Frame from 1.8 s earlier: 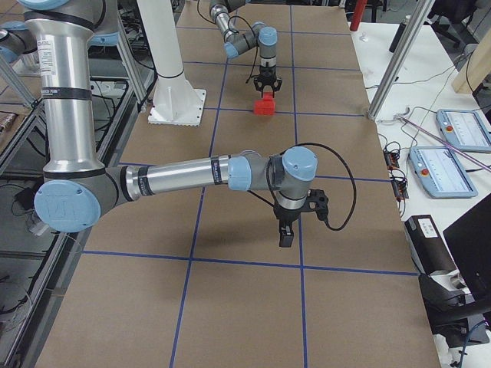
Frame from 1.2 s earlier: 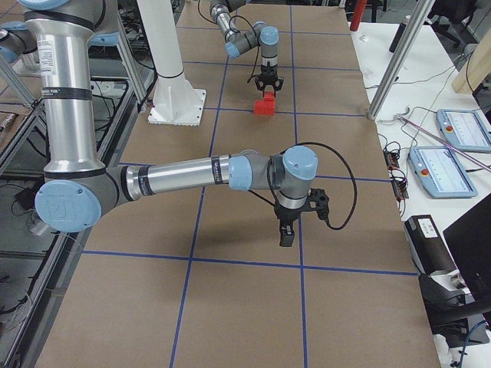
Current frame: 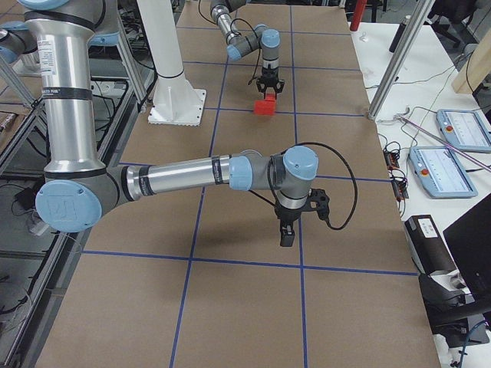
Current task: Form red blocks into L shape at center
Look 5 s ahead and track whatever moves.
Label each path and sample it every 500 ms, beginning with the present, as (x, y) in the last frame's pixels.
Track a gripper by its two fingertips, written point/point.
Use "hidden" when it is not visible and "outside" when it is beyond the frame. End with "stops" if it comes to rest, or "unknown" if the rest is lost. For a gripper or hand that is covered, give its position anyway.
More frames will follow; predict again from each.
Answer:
robot's left gripper: (275, 100)/(266, 100) (274, 101)/(264, 100) (273, 101)/(263, 100) (275, 100)/(265, 99) (275, 100)/(265, 99) (274, 100)/(265, 100) (274, 101)/(265, 101) (274, 102)/(265, 101) (277, 100)/(261, 101) (278, 99)/(261, 99) (294, 78)/(278, 79)

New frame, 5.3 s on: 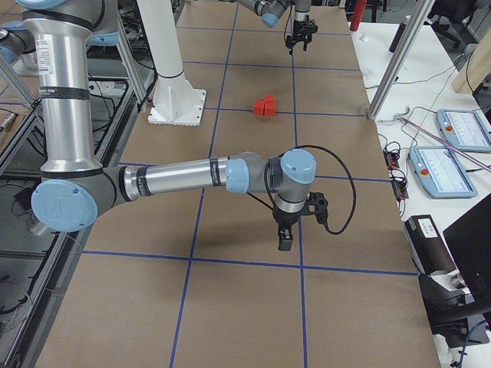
robot's left gripper: (302, 58)/(288, 61) (300, 25)/(293, 31) outside/(282, 7) outside outside stops
robot's right gripper: (280, 223)/(282, 248) (278, 228)/(281, 254) (276, 232)/(279, 259) (277, 233)/(279, 259) (276, 232)/(279, 259) (276, 233)/(278, 259) stops

